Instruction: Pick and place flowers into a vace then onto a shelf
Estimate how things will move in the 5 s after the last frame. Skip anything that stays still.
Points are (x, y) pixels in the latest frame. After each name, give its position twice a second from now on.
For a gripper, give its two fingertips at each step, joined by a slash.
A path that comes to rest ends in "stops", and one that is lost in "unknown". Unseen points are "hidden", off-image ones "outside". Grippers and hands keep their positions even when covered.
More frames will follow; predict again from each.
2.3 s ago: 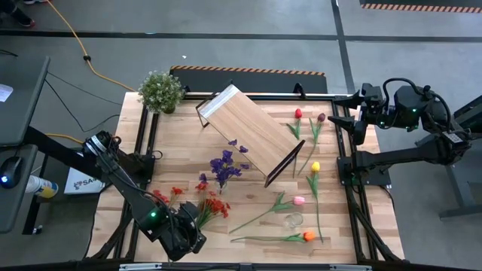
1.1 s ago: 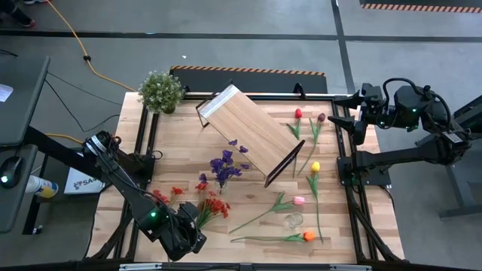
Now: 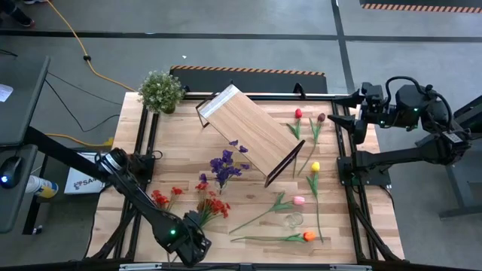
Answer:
red flower bunch: (203, 216) (203, 216) (204, 216) (206, 216) (210, 221) (216, 227) (223, 228) (230, 226) (236, 221) (238, 215) (234, 206)
robot's left gripper: (189, 234)/(199, 241) (192, 229)/(201, 235) (193, 229)/(199, 233) (197, 232)/(198, 233) (201, 241)/(203, 242) (204, 252)/(206, 253) (213, 249)/(214, 250) (220, 247)/(221, 248) (228, 242)/(229, 243) (232, 234)/(234, 236) (234, 221)/(236, 223)

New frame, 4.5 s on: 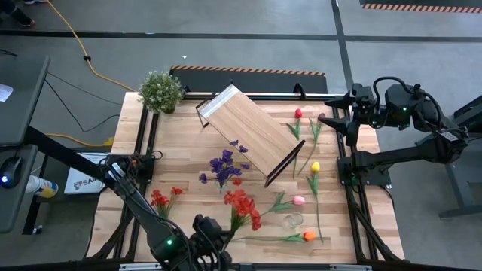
red flower bunch: (238, 215) (234, 205) (215, 201) (204, 197) (198, 185) (192, 173) (185, 154) (181, 140) (180, 130) (179, 127) (178, 124)
robot's left gripper: (233, 233)/(234, 235) (234, 219)/(236, 222) (225, 213)/(227, 215) (218, 209)/(220, 211) (208, 194)/(210, 196) (203, 172)/(205, 175) (194, 156)/(196, 158) (191, 143)/(192, 146) (193, 135)/(195, 137) stops

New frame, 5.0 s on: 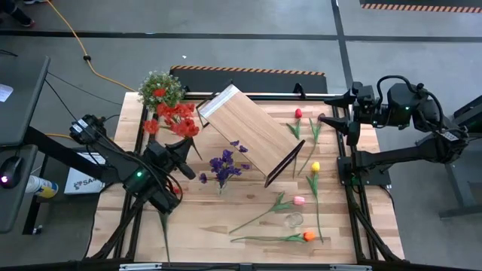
red flower bunch: (178, 124) (181, 129) (184, 133) (187, 137) (191, 140) (195, 144) (198, 148) (201, 150) (200, 153) stops
robot's left gripper: (191, 138)/(193, 139) (195, 143)/(196, 143) (198, 147)/(199, 147) (202, 152)/(204, 152) (205, 155)/(207, 156) (207, 156)/(208, 157) (210, 160)/(212, 161) (212, 162)/(214, 163) (212, 164)/(215, 166) stops

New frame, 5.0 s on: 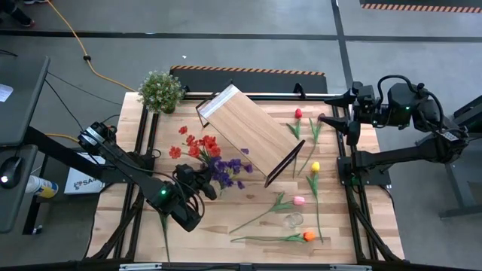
red flower bunch: (201, 156) (202, 160) (205, 165) (205, 169) (205, 174) (206, 177) stops
robot's left gripper: (213, 167)/(216, 169) (213, 169)/(217, 172) (212, 172)/(219, 176) (211, 172)/(219, 178) (210, 176)/(218, 182) (208, 180)/(215, 187) (203, 188)/(210, 195) (196, 201)/(201, 210) (186, 229)/(192, 234) (163, 237)/(174, 238) (160, 236)/(172, 236)

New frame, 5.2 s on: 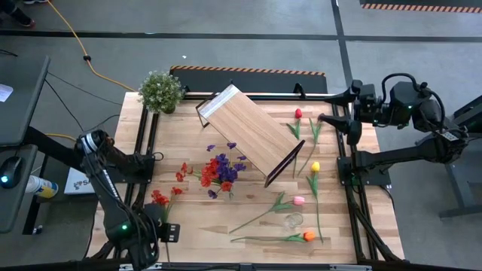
red flower bunch: (164, 215) (164, 215) (164, 215) (164, 215) (164, 215) (164, 215) (164, 215) (164, 215) (166, 214) (168, 213) (173, 220)
robot's left gripper: (157, 233)/(169, 234) (158, 232)/(170, 235) (161, 237)/(172, 239) (159, 233)/(171, 233) (159, 232)/(170, 233) (162, 231)/(173, 231) (162, 230)/(173, 230) (161, 230)/(172, 230) (164, 228)/(166, 228) (167, 225)/(168, 225) (168, 237)/(170, 237)

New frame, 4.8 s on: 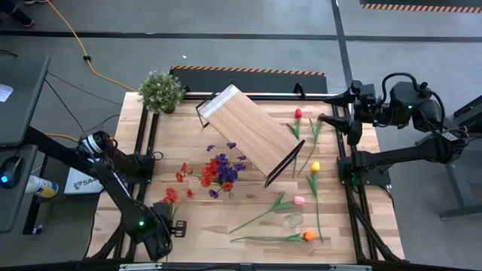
red flower bunch: (170, 216) (177, 225) (186, 234) (200, 236) (219, 228) (239, 221) (228, 211) (218, 201) (207, 191) (221, 204) (230, 215)
robot's left gripper: (168, 232)/(170, 232) (170, 246)/(172, 246) (175, 261)/(177, 262) (194, 265)/(195, 266) (215, 259)/(216, 260) (234, 244)/(235, 245) (240, 223)/(240, 225) (239, 203)/(240, 205) (226, 192)/(227, 194) (234, 198)/(235, 201) (235, 205)/(236, 207)

